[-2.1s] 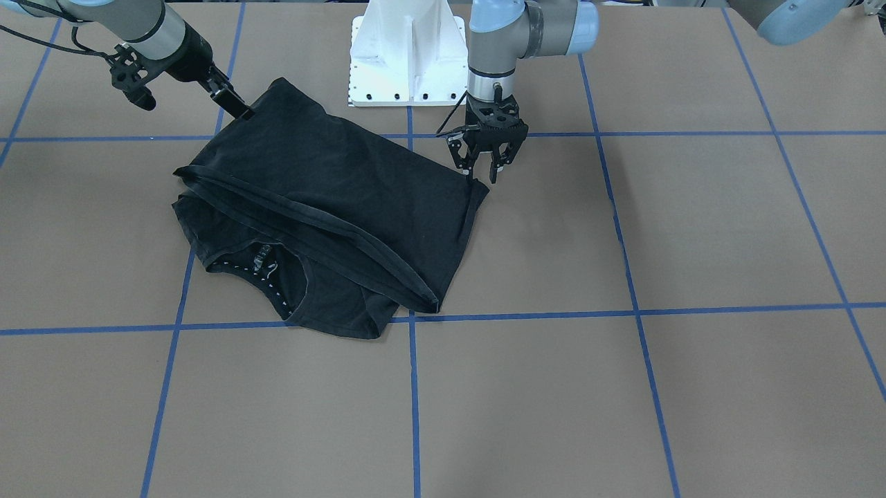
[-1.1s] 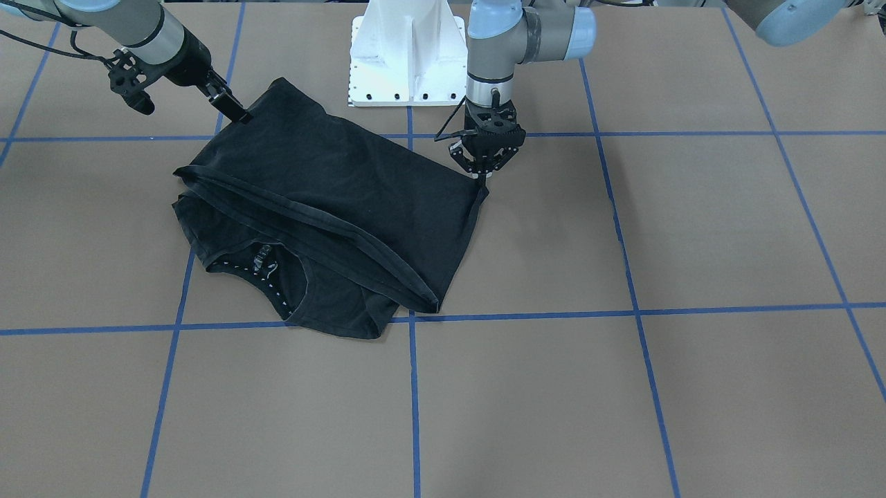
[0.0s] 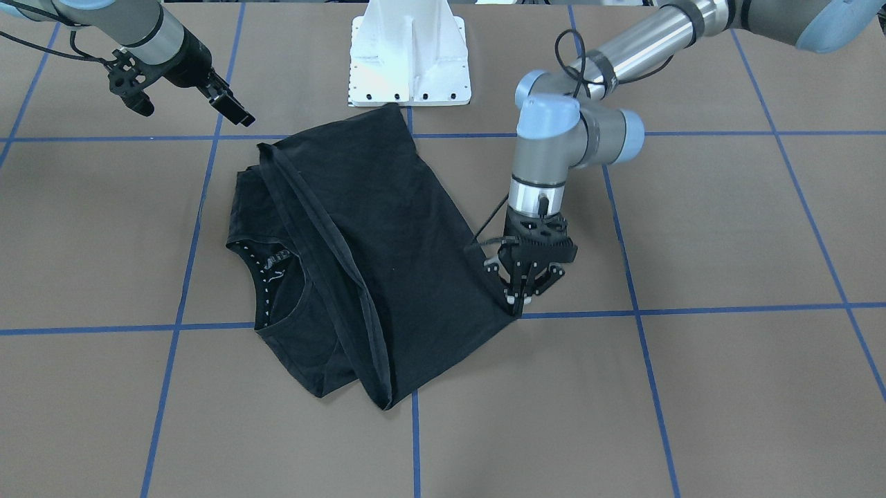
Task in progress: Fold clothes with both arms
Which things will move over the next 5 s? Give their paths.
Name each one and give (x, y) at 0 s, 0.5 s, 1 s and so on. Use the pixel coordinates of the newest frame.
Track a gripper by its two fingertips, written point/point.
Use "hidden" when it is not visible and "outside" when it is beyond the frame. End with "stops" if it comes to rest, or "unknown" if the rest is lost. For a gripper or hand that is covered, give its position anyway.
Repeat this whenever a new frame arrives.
black T-shirt: (360, 256) (385, 302) (389, 310) stops
robot's left gripper: (514, 314)/(514, 314) (506, 418)/(506, 418) (526, 438)/(492, 432) (544, 411)/(508, 403) (582, 339)/(549, 330) (595, 308)/(564, 299) stops
robot's right gripper: (251, 122)/(227, 91) (245, 129)/(222, 98) (253, 148)/(232, 118) (269, 162)/(246, 135) (308, 159)/(282, 138) (353, 158)/(322, 142) (362, 151)/(321, 147) (365, 160)/(330, 167) (366, 170)/(339, 177) (356, 175)/(349, 177) (342, 174)/(342, 174)

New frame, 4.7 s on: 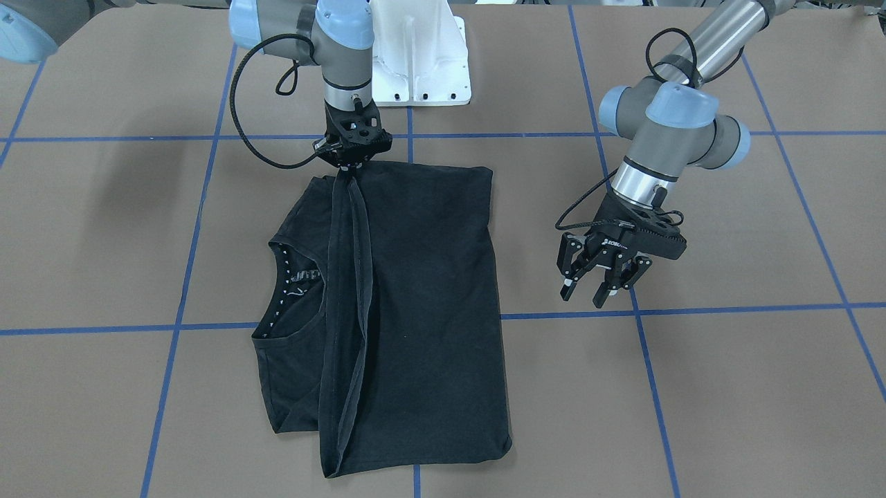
robot's right gripper: (352, 177)/(351, 177) (331, 168)/(330, 168) (322, 158)/(320, 159) (334, 150)/(303, 150) (338, 163)/(304, 143) (322, 181)/(300, 155) (323, 182)/(302, 156) (322, 185)/(301, 158) (324, 189)/(305, 164) (322, 193)/(303, 169) (321, 189)/(312, 178)

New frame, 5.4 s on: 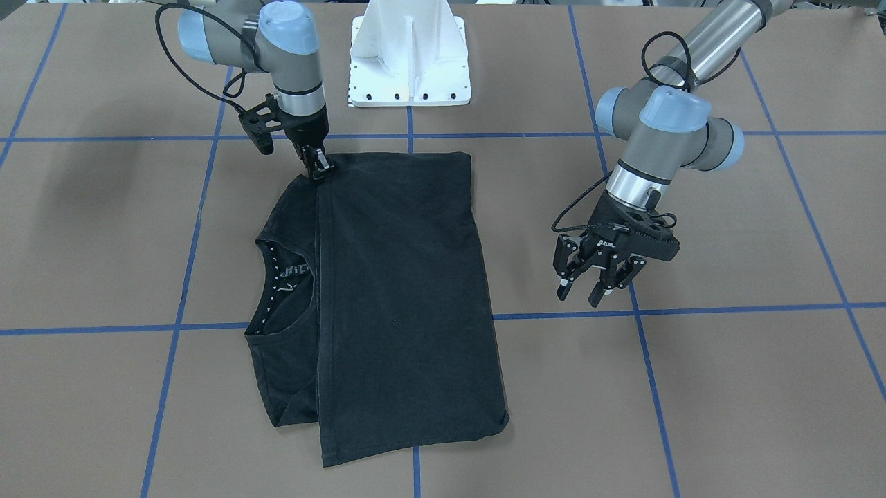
black T-shirt: (381, 307) (381, 303) (381, 302) (381, 302) (381, 302) (381, 302) (381, 294) (381, 278) (380, 270) (378, 264) (381, 282)
robot's left gripper: (590, 306)/(560, 299) (576, 295)/(548, 290) (505, 210)/(485, 206) (478, 175)/(460, 173) (475, 172)/(457, 172) (469, 169)/(456, 168) (462, 166)/(461, 166) (459, 138)/(458, 138) (449, 99)/(448, 99) (470, 167)/(470, 167) (502, 266)/(501, 266)
robot's right gripper: (318, 184)/(317, 183) (320, 175)/(319, 173) (319, 172)/(318, 171) (318, 171)/(317, 170) (319, 171)/(318, 170) (319, 170)/(318, 169) (319, 170)/(318, 169) (307, 161)/(306, 159) (282, 125)/(281, 124) (284, 169)/(283, 168) (306, 256)/(305, 254)

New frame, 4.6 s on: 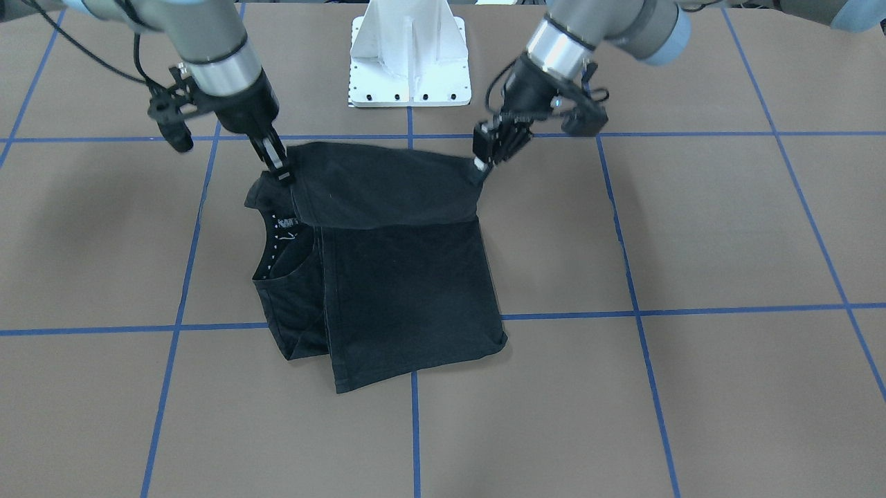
black T-shirt: (378, 263) (382, 285) (385, 306) (383, 307) (382, 307) (382, 307) (382, 307) (384, 314) (386, 323) stops
robot's left gripper: (474, 184)/(474, 184) (504, 273)/(504, 273) (518, 331)/(514, 333) (547, 351)/(511, 365) (541, 339)/(502, 350) (598, 313)/(556, 314) (621, 301)/(581, 301) (629, 297)/(589, 298) (637, 294)/(598, 296) (637, 292)/(598, 294) (649, 280)/(606, 275)
robot's right gripper: (288, 183)/(287, 181) (307, 263)/(306, 261) (314, 335)/(310, 329) (328, 385)/(296, 345) (349, 355)/(313, 317) (395, 287)/(361, 262) (391, 275)/(389, 274) (393, 324)/(393, 324) (389, 386)/(389, 386) (400, 407)/(400, 407) (308, 360)/(308, 360)

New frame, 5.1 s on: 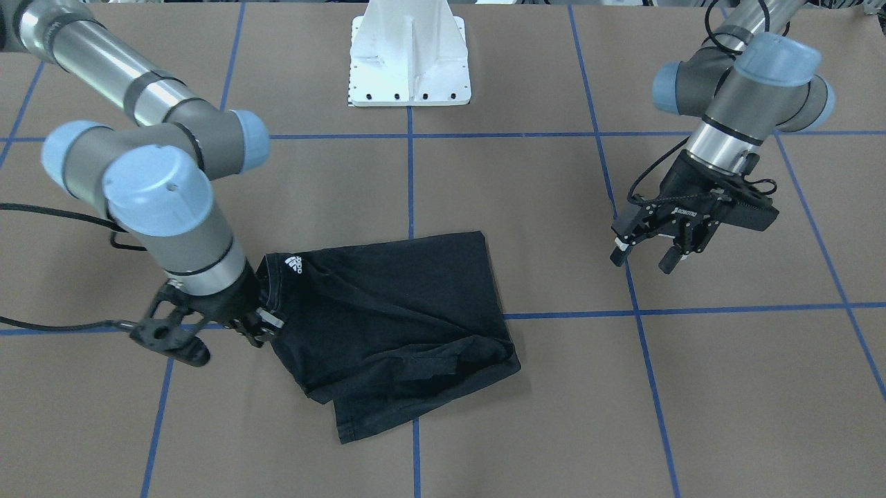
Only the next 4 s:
robot's left gripper: (661, 272)/(616, 265) (728, 248)/(676, 231) (842, 235)/(783, 210) outside/(870, 208) outside/(884, 202) outside/(881, 187) stops
robot's right gripper: (266, 344)/(266, 344) (75, 285)/(73, 285) outside outside outside outside outside outside outside

